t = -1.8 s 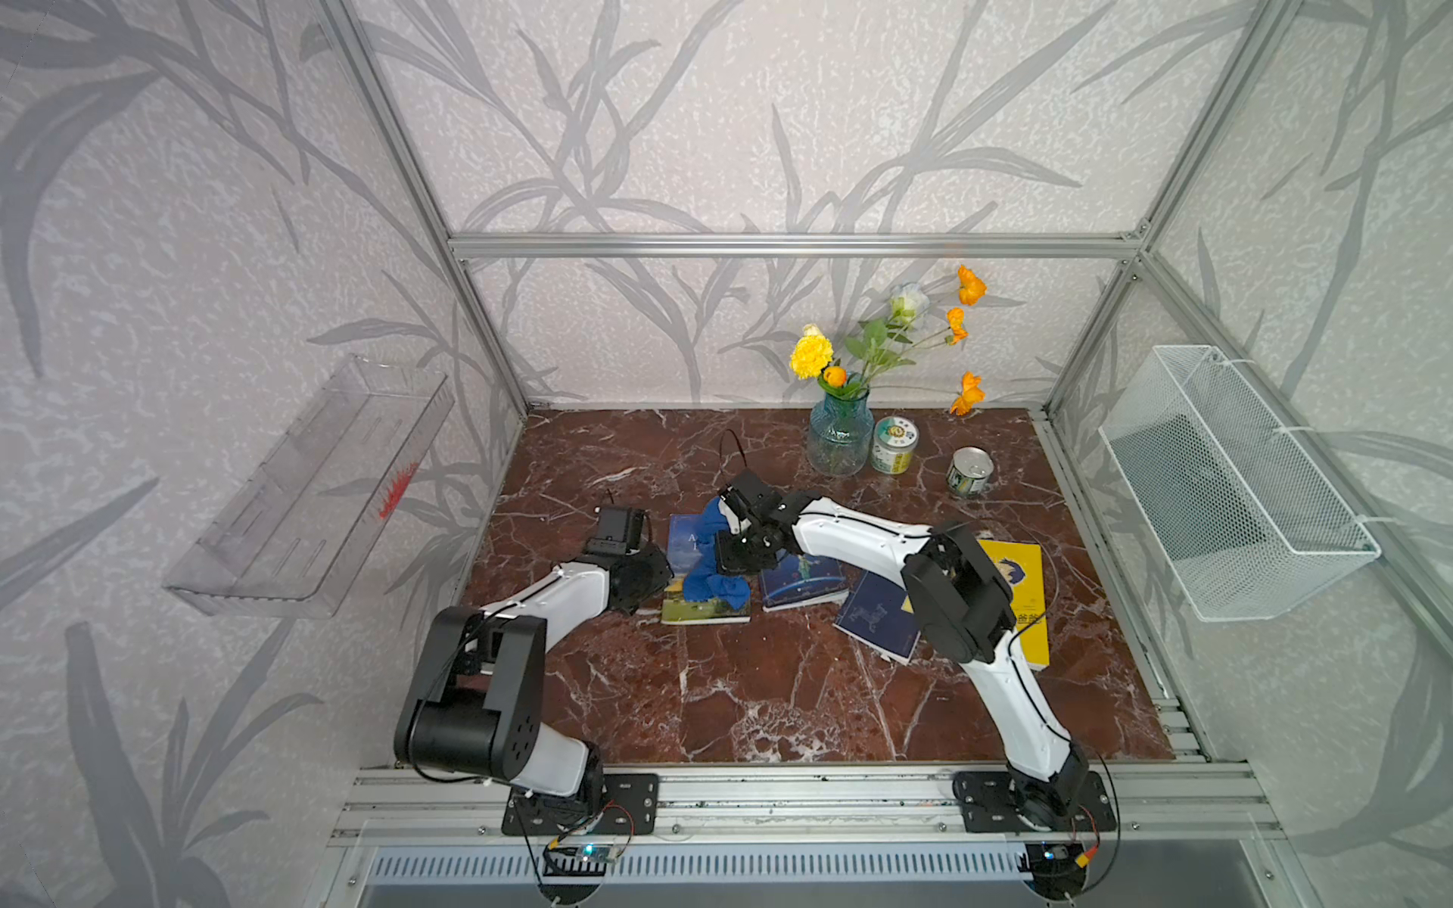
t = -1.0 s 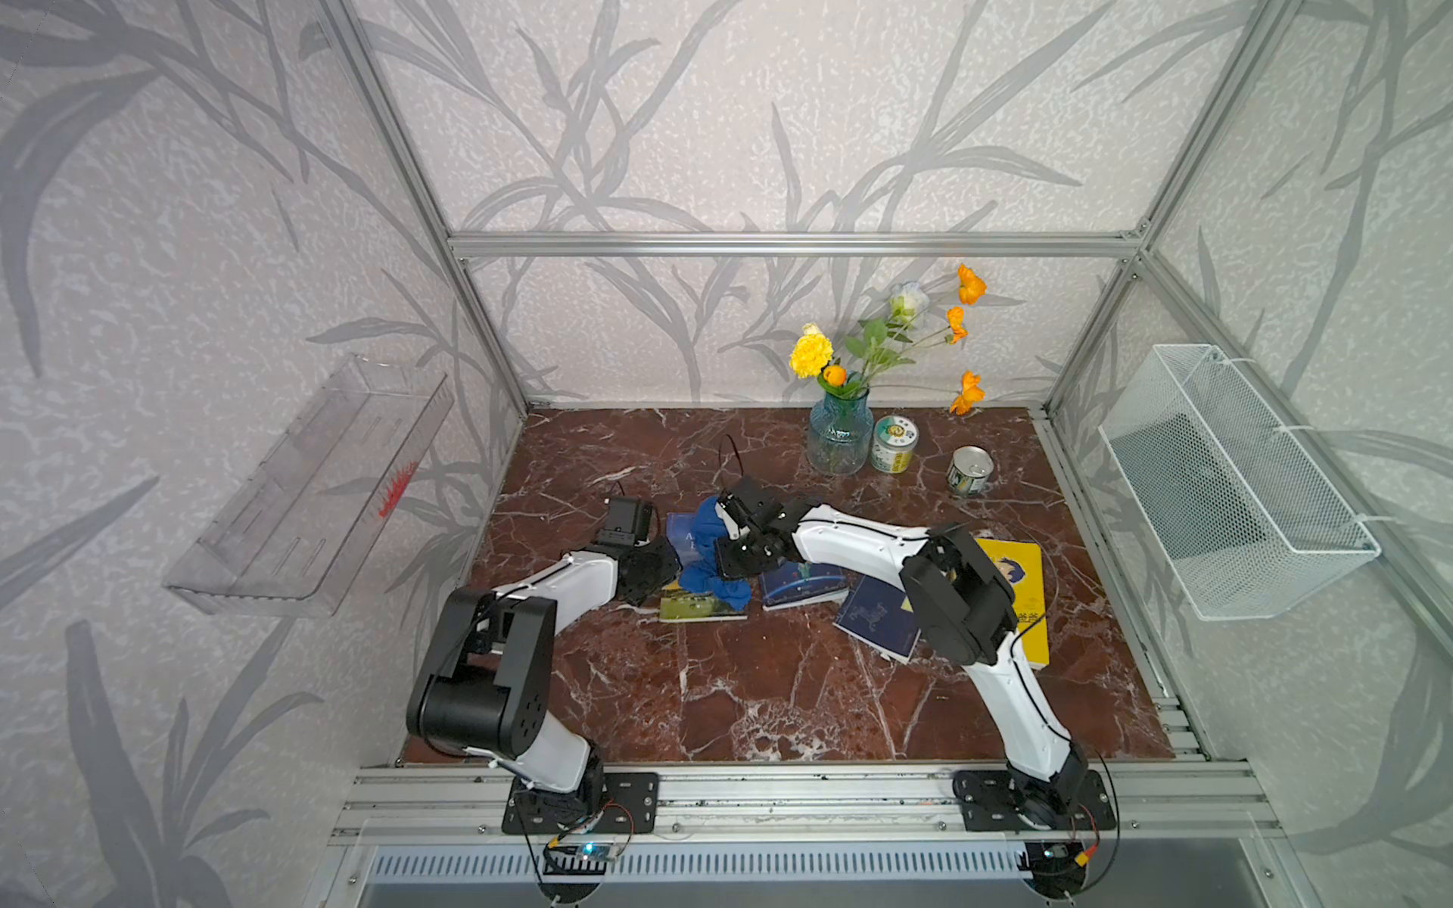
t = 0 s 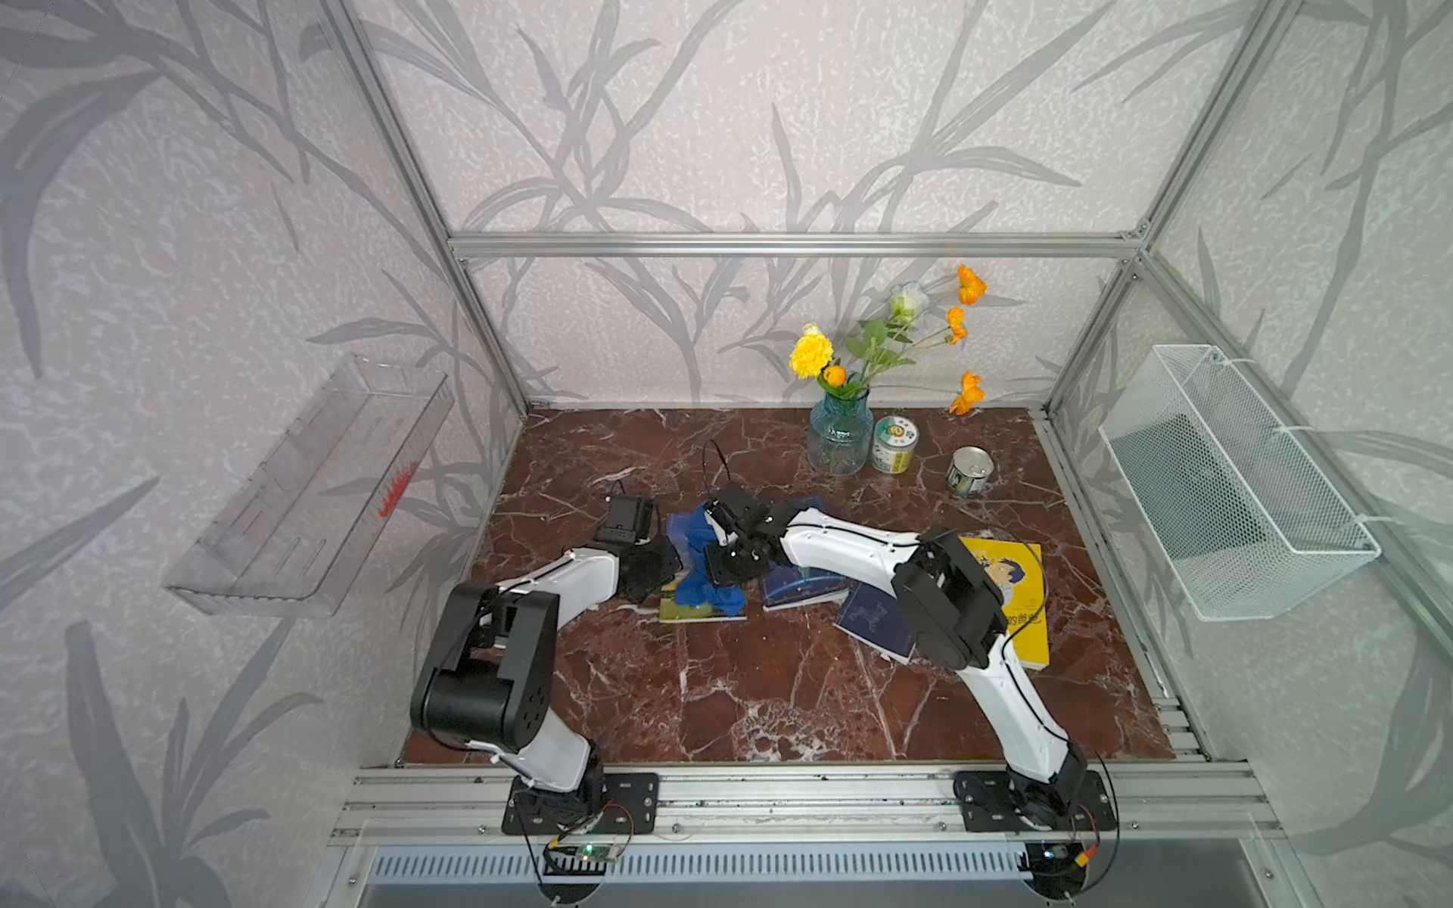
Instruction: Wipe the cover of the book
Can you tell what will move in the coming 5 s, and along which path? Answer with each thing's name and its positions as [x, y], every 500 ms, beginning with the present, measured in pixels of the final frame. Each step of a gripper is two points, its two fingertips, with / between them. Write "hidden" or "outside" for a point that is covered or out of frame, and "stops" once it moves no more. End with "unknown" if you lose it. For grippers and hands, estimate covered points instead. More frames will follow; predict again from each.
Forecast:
blue cloth: [711, 563] [717, 522] [715, 588] [720, 536] [715, 529] [711, 549] [697, 578] [711, 558] [709, 548] [702, 544] [695, 540]
robot's right gripper: [712, 580]/[717, 579] [715, 538]/[719, 538] [719, 603]/[725, 601] [719, 548]/[724, 548] [710, 537]/[715, 537] [708, 567]/[713, 566] [696, 595]/[701, 594] [711, 575]/[716, 576] [678, 526]/[683, 527] [711, 584]/[716, 584] [682, 550]/[687, 551]

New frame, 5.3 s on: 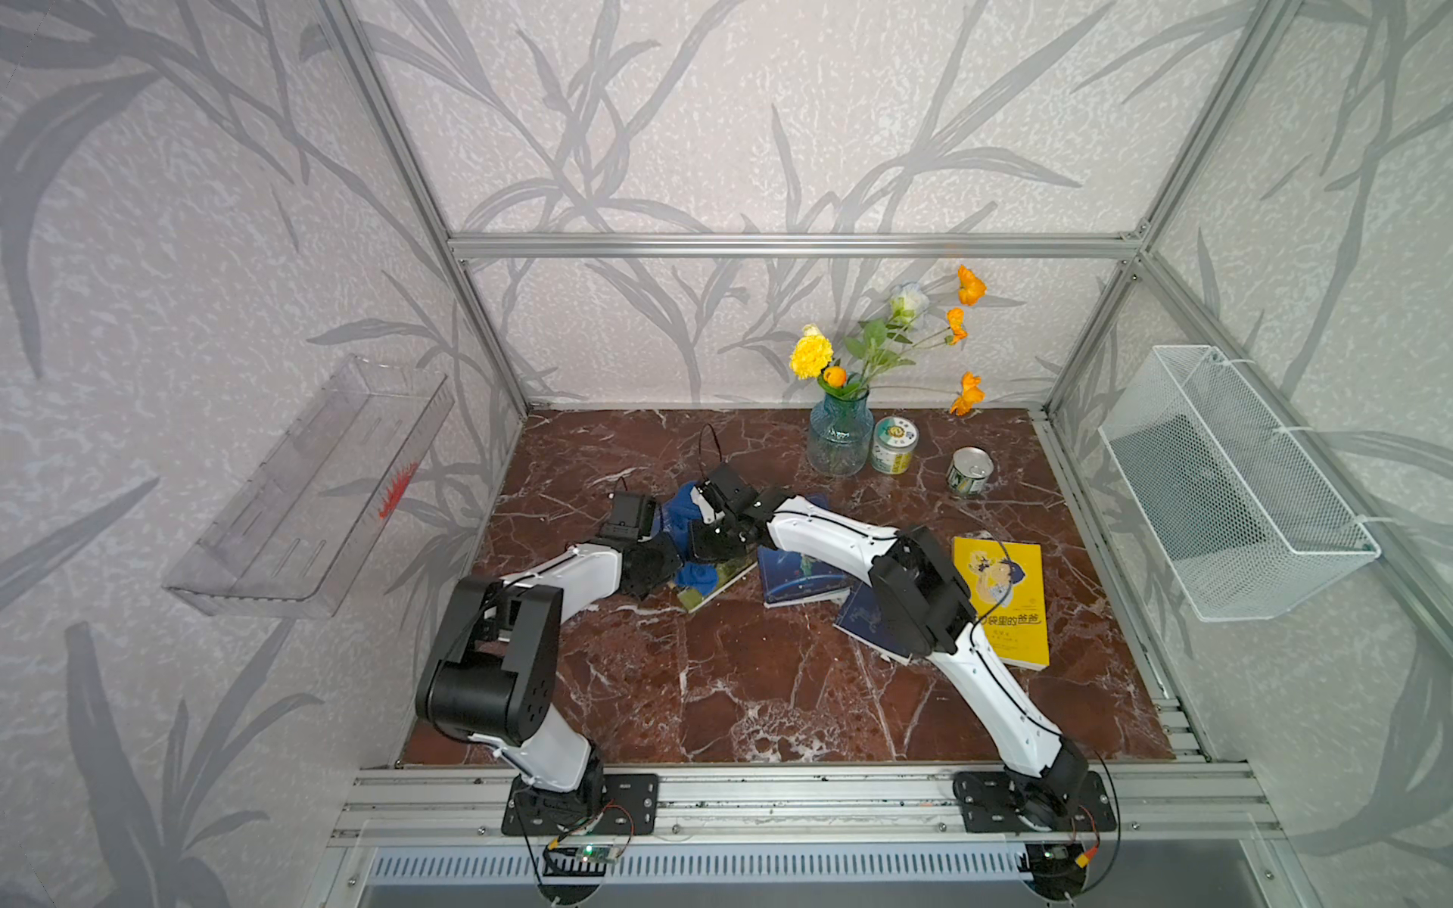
blue cloth: [699, 540] [719, 563] [774, 571] [859, 572] [922, 574] [940, 574] [931, 572] [911, 581] [903, 590] [892, 588] [895, 576]
landscape cover book: [702, 549] [702, 549] [702, 549] [692, 548] [684, 547] [683, 547] [670, 543] [645, 536] stops
blue Little Prince book: [799, 552] [799, 552] [799, 552] [799, 552] [799, 552] [799, 552] [786, 550] [749, 551] stops
navy book with yellow label: [890, 602] [890, 602] [890, 602] [890, 602] [890, 602] [890, 602] [890, 602] [886, 599] [866, 587] [851, 577] [845, 573]
robot's left gripper: [670, 569]/[671, 568] [669, 569]/[671, 568] [659, 578]/[666, 573] [708, 567]/[720, 563] [824, 530]/[837, 528] [860, 554]/[872, 552] [830, 567]/[842, 566] [798, 576]/[810, 575] [810, 587]/[823, 587] stops
robot's right gripper: [690, 557]/[694, 557] [716, 577]/[721, 577] [760, 577]/[765, 576] [874, 593]/[880, 592] [917, 561]/[925, 562] [948, 569]/[955, 571] [927, 567]/[933, 568] [918, 572]/[926, 573] [926, 626]/[936, 630] [884, 593]/[894, 595] [897, 572]/[906, 574]

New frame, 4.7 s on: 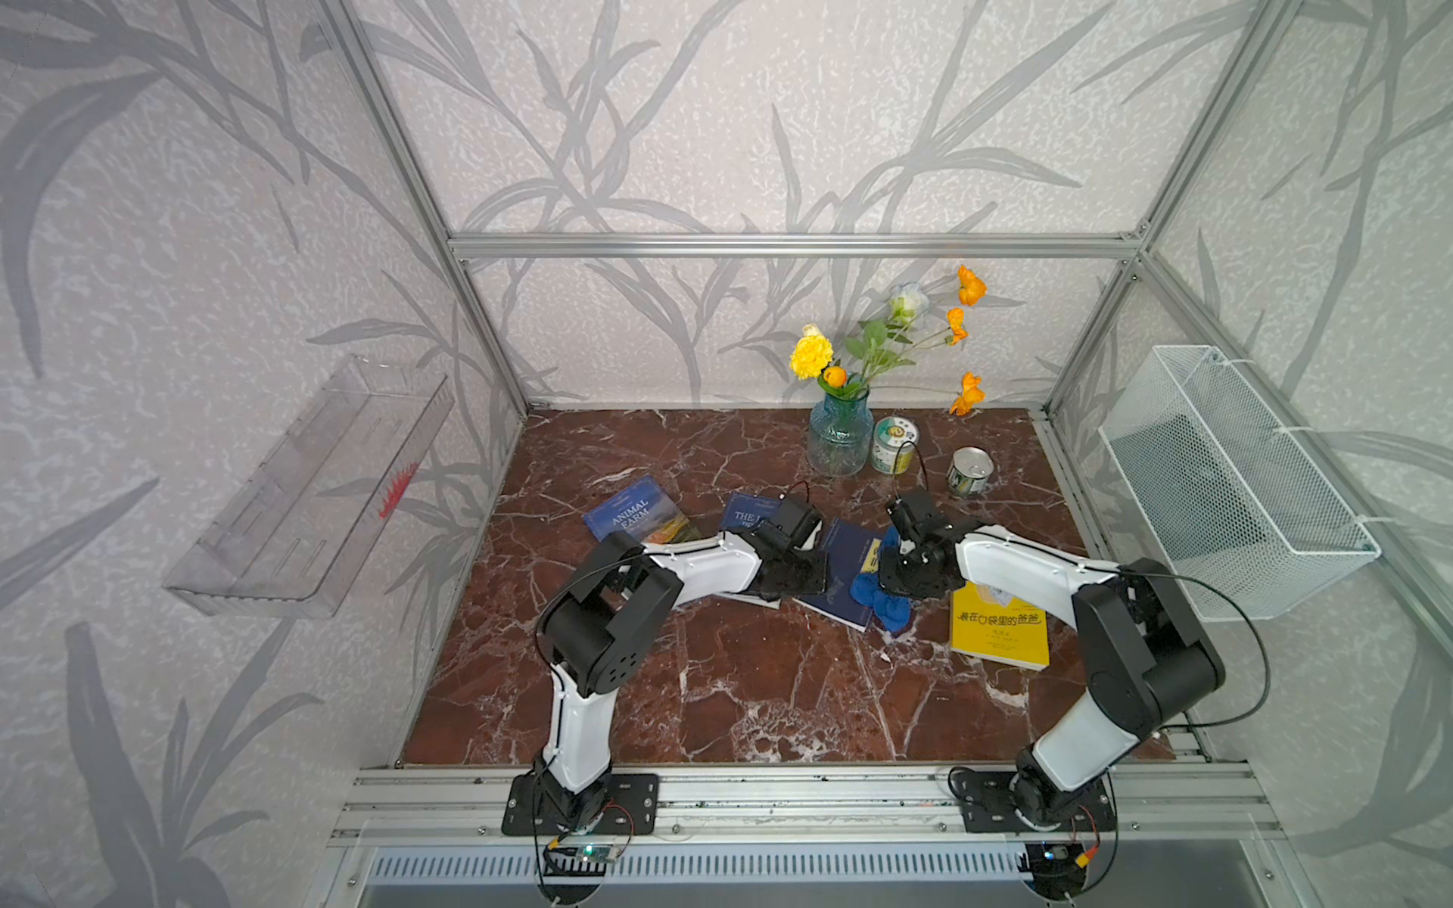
blue cloth: [888, 583] [899, 572] [908, 574] [892, 563] [875, 552] [861, 549] [856, 564] [858, 538] [861, 548] [862, 555] [859, 573]
robot's right gripper: [886, 584]/[896, 586] [899, 568]/[908, 570] [908, 571]/[916, 572] [884, 568]/[891, 568] [868, 571]/[874, 572] [850, 547]/[856, 548] [847, 571]/[853, 572] [842, 533]/[847, 535] [864, 580]/[870, 581] [867, 533]/[872, 535] [865, 588]/[871, 589]

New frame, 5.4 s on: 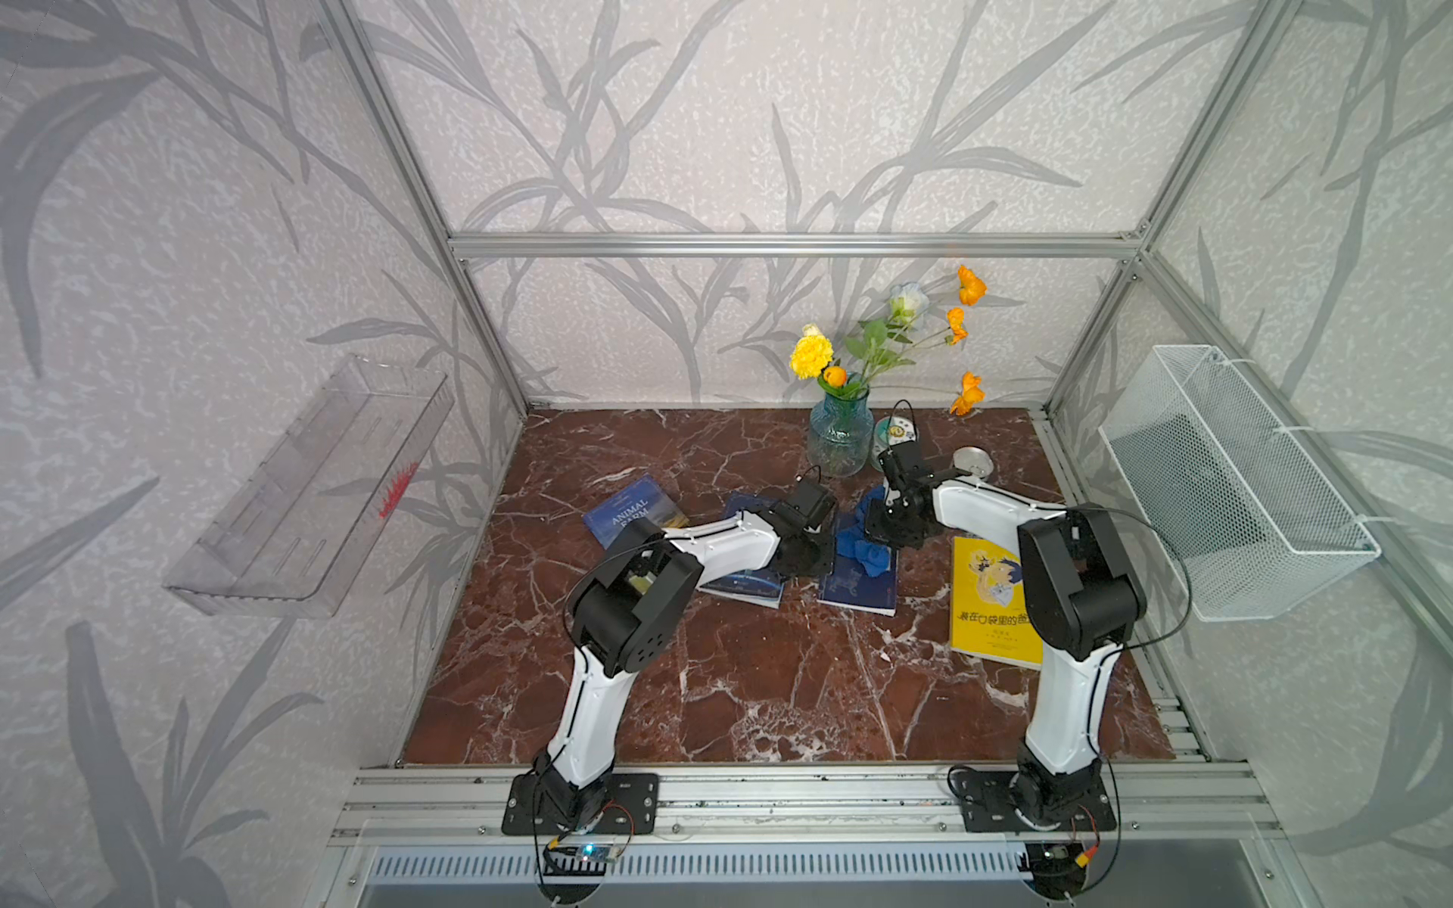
blue cloth: [867, 533] [865, 599] [861, 592] [857, 584] [854, 577] [849, 572] [872, 570] [849, 570] [867, 558] [861, 548] [858, 543]
robot's right gripper: [870, 539]/[875, 540] [867, 602]/[873, 602] [870, 553]/[875, 555] [861, 567]/[866, 568] [852, 583]/[857, 584] [851, 582]/[856, 583] [875, 586]/[880, 588] [848, 576]/[853, 577] [869, 570]/[873, 572] [851, 554]/[856, 556] [850, 547]/[854, 549]

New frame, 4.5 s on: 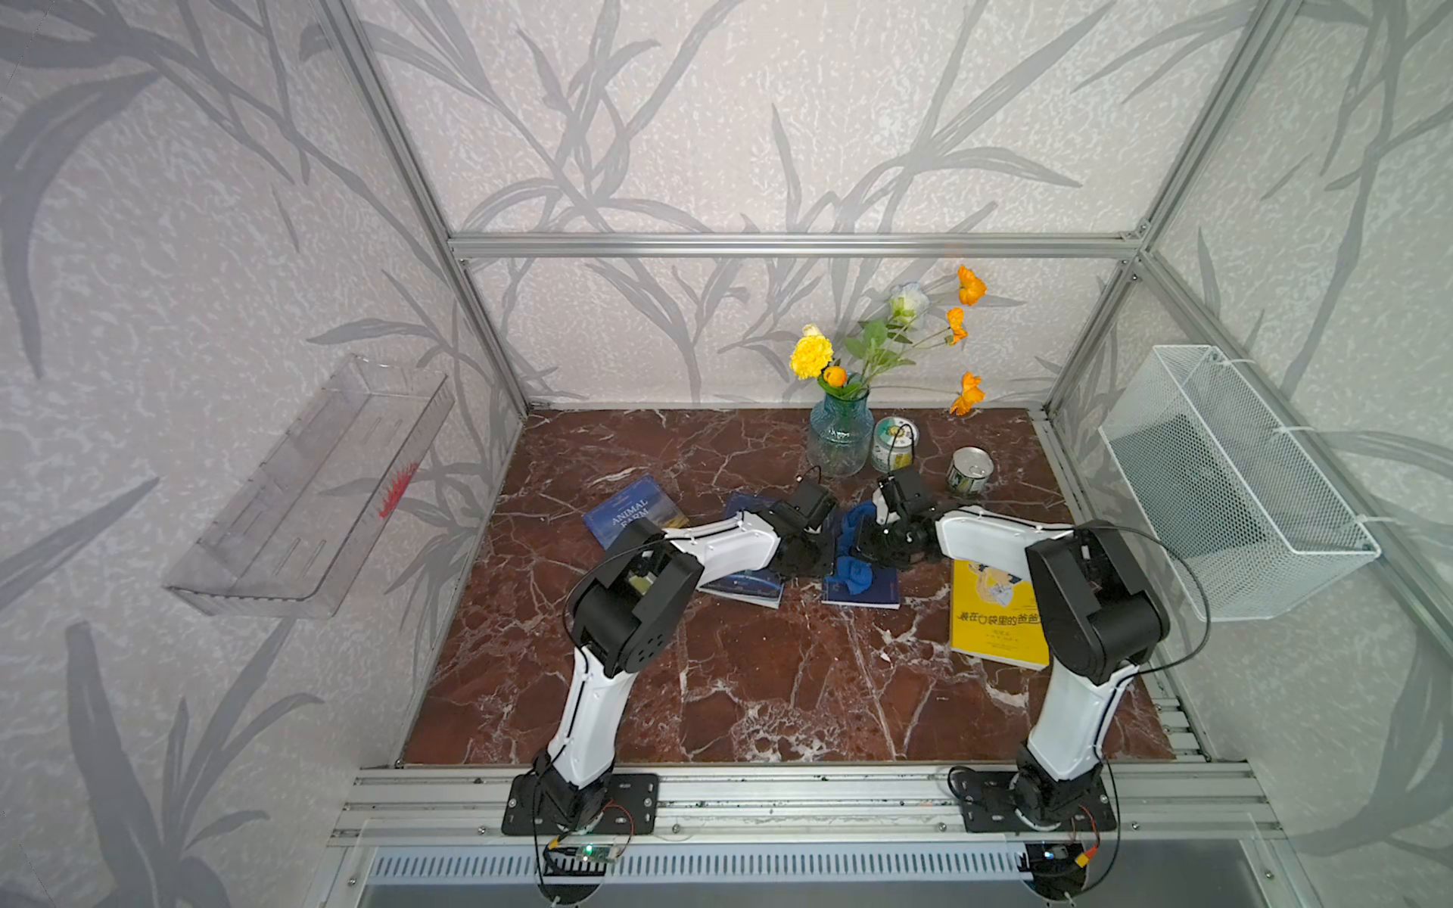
blue cloth: [860, 547] [858, 543] [867, 540] [870, 557] [879, 562] [885, 553] [890, 549] [903, 552] [939, 563] [1010, 593] [984, 593]
robot's left gripper: [823, 568]/[824, 568] [823, 568]/[824, 568] [823, 567]/[824, 567] [822, 567]/[823, 567] [822, 567]/[823, 567] [818, 570]/[820, 570] [817, 570]/[819, 570] [811, 571]/[822, 572] [797, 584]/[814, 585] [884, 575]/[904, 579] [903, 590]/[924, 596]
robot's right gripper: [854, 554]/[859, 556] [846, 545]/[851, 547] [870, 549]/[875, 551] [866, 558]/[871, 560] [886, 585]/[891, 587] [883, 549]/[888, 550] [898, 576]/[904, 577] [904, 539]/[909, 541] [962, 554]/[968, 557] [1025, 602]/[1033, 609] [979, 591]/[985, 597]

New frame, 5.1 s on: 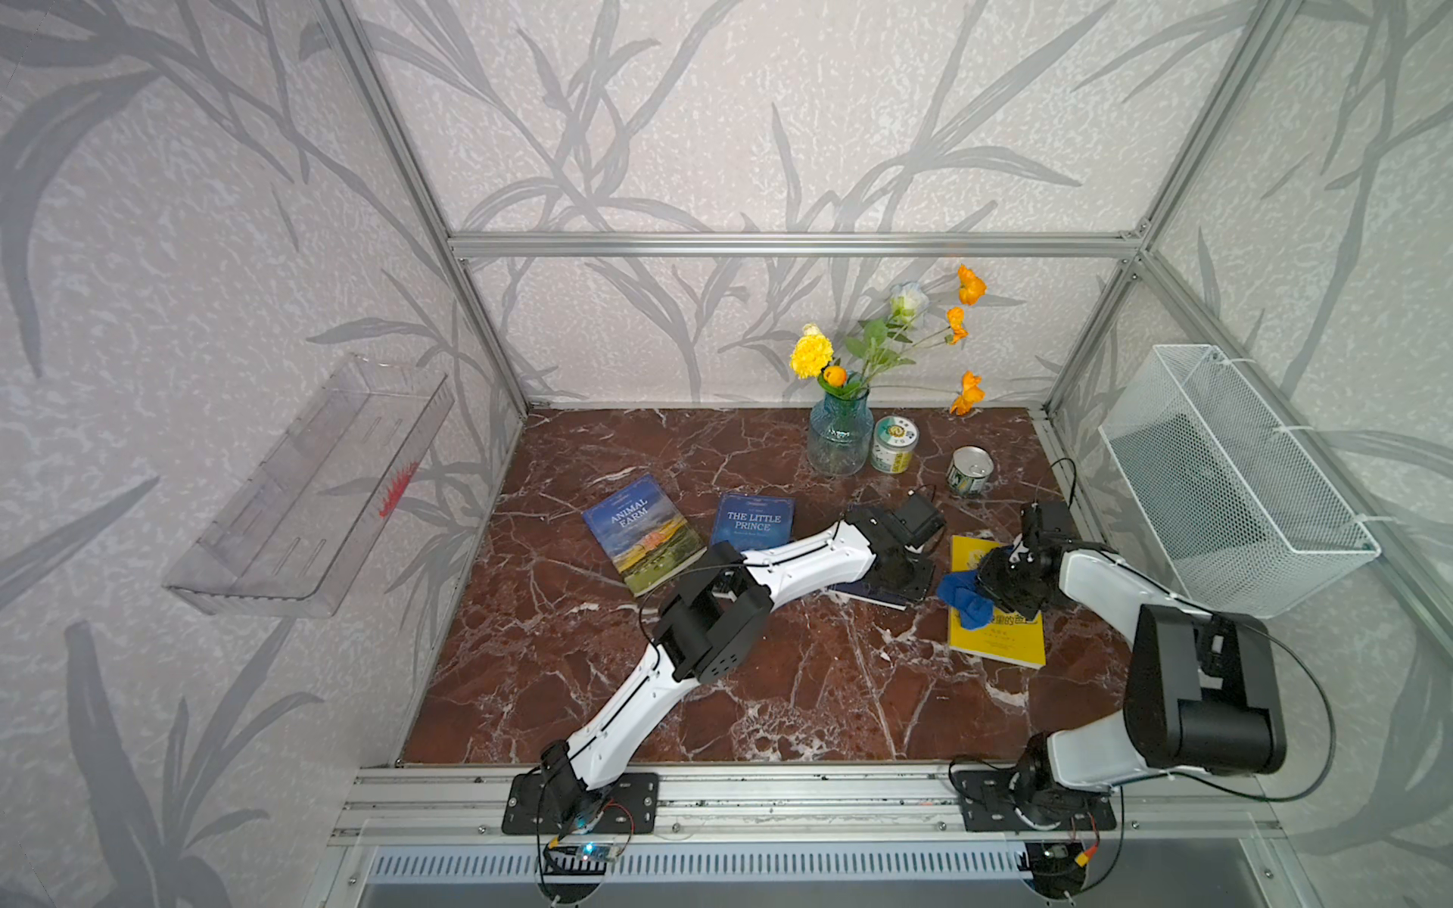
blue cloth: [978, 592] [1020, 587] [992, 582] [984, 602] [991, 597] [959, 596] [952, 605] [946, 586] stops
yellow book: [997, 599] [991, 597] [969, 586] [967, 586] [962, 584] [940, 579] stops
robot's left gripper: [905, 588]/[927, 595] [928, 596]/[950, 603] [918, 599]/[937, 606] [900, 604]/[912, 609] [893, 601]/[915, 606] [892, 597]/[912, 602] [888, 599]/[902, 604] stops
robot's right gripper: [977, 590]/[983, 596] [1030, 608]/[1038, 617] [985, 587]/[992, 593] [980, 594]/[989, 599] [1002, 603]/[1010, 610] [956, 604]/[964, 610] [957, 594]/[965, 599] [941, 585]/[948, 589] [934, 571]/[941, 574] [936, 587]/[945, 590] [941, 569]/[989, 585]

